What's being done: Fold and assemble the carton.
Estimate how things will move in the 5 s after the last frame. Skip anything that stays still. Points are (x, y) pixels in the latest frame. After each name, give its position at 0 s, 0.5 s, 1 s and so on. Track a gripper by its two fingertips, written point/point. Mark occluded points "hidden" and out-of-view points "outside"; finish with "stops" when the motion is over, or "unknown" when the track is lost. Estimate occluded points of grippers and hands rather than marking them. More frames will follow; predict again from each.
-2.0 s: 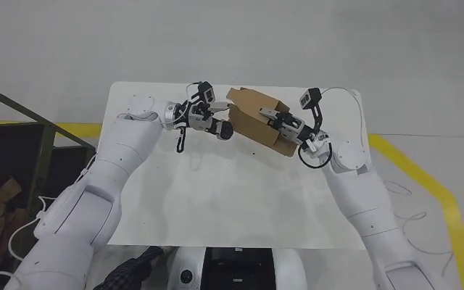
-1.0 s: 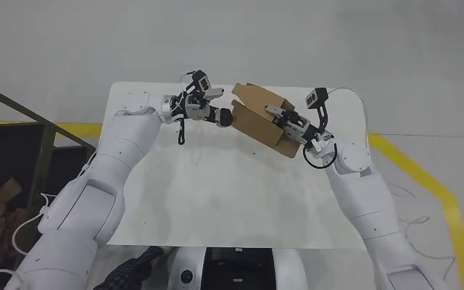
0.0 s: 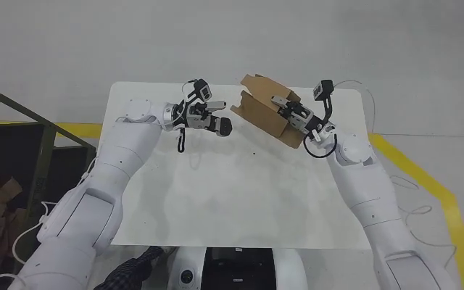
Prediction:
brown cardboard carton: (268, 110) (270, 113) (264, 123) (260, 127) (259, 130) (258, 130) (261, 133) (274, 131) (267, 144) (261, 149) (258, 150)
robot's left gripper: (231, 129)/(224, 104) (231, 133)/(223, 104) (233, 150)/(225, 116) (236, 158)/(228, 123) (237, 155)/(228, 121) (239, 160)/(234, 128) (242, 165)/(236, 138) (220, 142)/(212, 116) (219, 140)/(208, 112) (226, 141)/(217, 113) (227, 143)/(218, 115)
robot's right gripper: (272, 97)/(272, 97) (273, 100)/(272, 100) (264, 112)/(264, 112) (261, 115)/(261, 116) (261, 118)/(261, 118) (258, 118)/(258, 118) (264, 117)/(263, 118) (276, 119)/(276, 120) (267, 134)/(267, 134) (259, 141)/(259, 141) (261, 136)/(261, 136)

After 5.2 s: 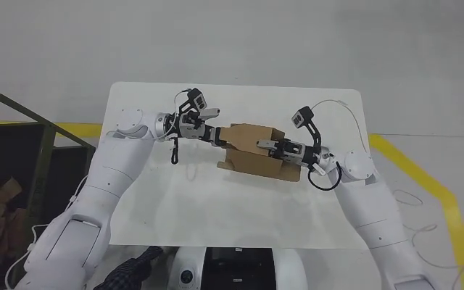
brown cardboard carton: (257, 152) (254, 152) (250, 160) (246, 167) (244, 168) (246, 167) (254, 156) (256, 150) (258, 145) (260, 139) (259, 137)
robot's left gripper: (227, 139)/(217, 111) (229, 138)/(219, 108) (228, 132)/(216, 102) (231, 131)/(218, 101) (233, 135)/(220, 103) (232, 135)/(220, 103) (226, 133)/(211, 103) (229, 141)/(215, 110) (232, 145)/(218, 113) (237, 147)/(225, 115) (237, 144)/(226, 113)
robot's right gripper: (257, 142)/(257, 143) (253, 144)/(253, 144) (252, 149)/(252, 149) (244, 160)/(244, 160) (243, 159)/(243, 159) (243, 157)/(243, 157) (253, 146)/(253, 146) (254, 140)/(254, 140) (256, 135)/(256, 135) (256, 130)/(256, 130) (254, 130)/(254, 130)

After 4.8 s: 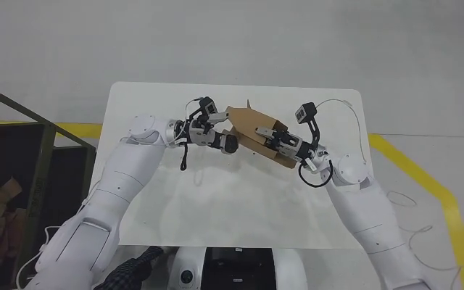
brown cardboard carton: (260, 136) (259, 139) (258, 141) (263, 141) (267, 147) (263, 158) (261, 163) (258, 164) (257, 166) (259, 163) (261, 160)
robot's left gripper: (237, 146)/(226, 114) (238, 143)/(227, 112) (238, 141)/(227, 110) (237, 139)/(224, 108) (228, 136)/(212, 104) (231, 136)/(215, 104) (234, 138)/(218, 105) (238, 140)/(224, 107) (247, 146)/(235, 112) (236, 130)/(220, 97) (227, 140)/(214, 108)
robot's right gripper: (256, 129)/(256, 129) (251, 135)/(251, 135) (245, 141)/(245, 141) (251, 135)/(251, 135) (261, 141)/(261, 142) (256, 159)/(256, 159) (254, 157)/(254, 157) (249, 160)/(249, 160) (246, 162)/(246, 162) (252, 158)/(252, 158) (257, 158)/(257, 159)

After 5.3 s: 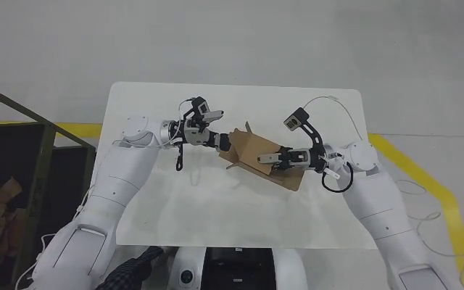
brown cardboard carton: (262, 159) (263, 160) (265, 161) (265, 157) (273, 147) (274, 140) (270, 145) (264, 156) (261, 156) (262, 161) (260, 172)
robot's left gripper: (232, 145)/(221, 112) (240, 149)/(229, 114) (246, 149)/(236, 114) (247, 148)/(237, 114) (237, 139)/(220, 105) (236, 145)/(219, 110) (237, 140)/(222, 105) (238, 140)/(223, 105) (242, 142)/(227, 107) (233, 134)/(215, 99) (234, 132)/(216, 98)
robot's right gripper: (258, 159)/(258, 159) (256, 161)/(256, 161) (255, 162)/(255, 162) (256, 157)/(256, 158) (264, 148)/(264, 148) (269, 131)/(269, 131) (259, 139)/(258, 139) (255, 153)/(255, 153) (252, 153)/(251, 153) (254, 158)/(254, 158) (256, 181)/(256, 181)

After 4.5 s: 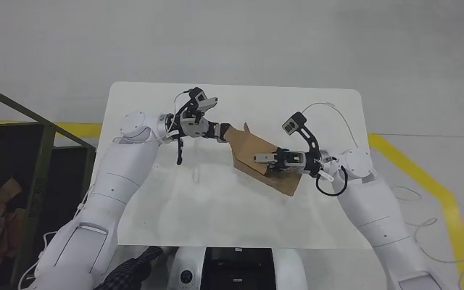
brown cardboard carton: (262, 161) (260, 172) (258, 179) (260, 171) (260, 168) (262, 167) (264, 170) (266, 172) stops
robot's left gripper: (233, 134)/(215, 99) (234, 132)/(216, 98) (242, 138)/(226, 103) (241, 140)/(224, 104) (245, 144)/(229, 108) (238, 139)/(220, 103) (238, 145)/(220, 108) (235, 150)/(216, 109) (234, 156)/(216, 120) (230, 156)/(216, 124) (230, 166)/(220, 134)
robot's right gripper: (254, 158)/(254, 158) (256, 181)/(256, 181) (251, 178)/(251, 178) (252, 167)/(252, 167) (251, 164)/(251, 165) (257, 164)/(257, 164) (258, 164)/(258, 164) (261, 167)/(260, 167) (264, 171)/(263, 171) (265, 170)/(265, 170) (260, 173)/(260, 173)

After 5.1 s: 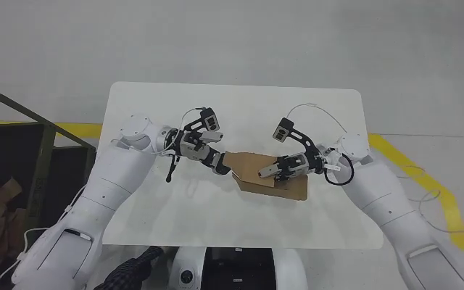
brown cardboard carton: (266, 175) (265, 174) (265, 172) (262, 170) (260, 167) (261, 167) (260, 166) (263, 169) (263, 170) (266, 170) (267, 170)
robot's left gripper: (231, 168)/(220, 136) (234, 172)/(223, 138) (236, 171)/(225, 137) (239, 167)/(229, 135) (241, 164)/(230, 131) (240, 162)/(229, 130) (239, 158)/(227, 126) (226, 140)/(204, 109) (236, 151)/(225, 122) (237, 154)/(226, 122) (239, 155)/(226, 122)
robot's right gripper: (259, 174)/(259, 175) (259, 172)/(258, 173) (259, 171)/(259, 171) (256, 168)/(256, 168) (254, 163)/(254, 163) (255, 162)/(255, 163) (254, 161)/(254, 162) (256, 164)/(256, 165) (255, 165)/(255, 165) (256, 165)/(256, 165) (259, 165)/(259, 165)

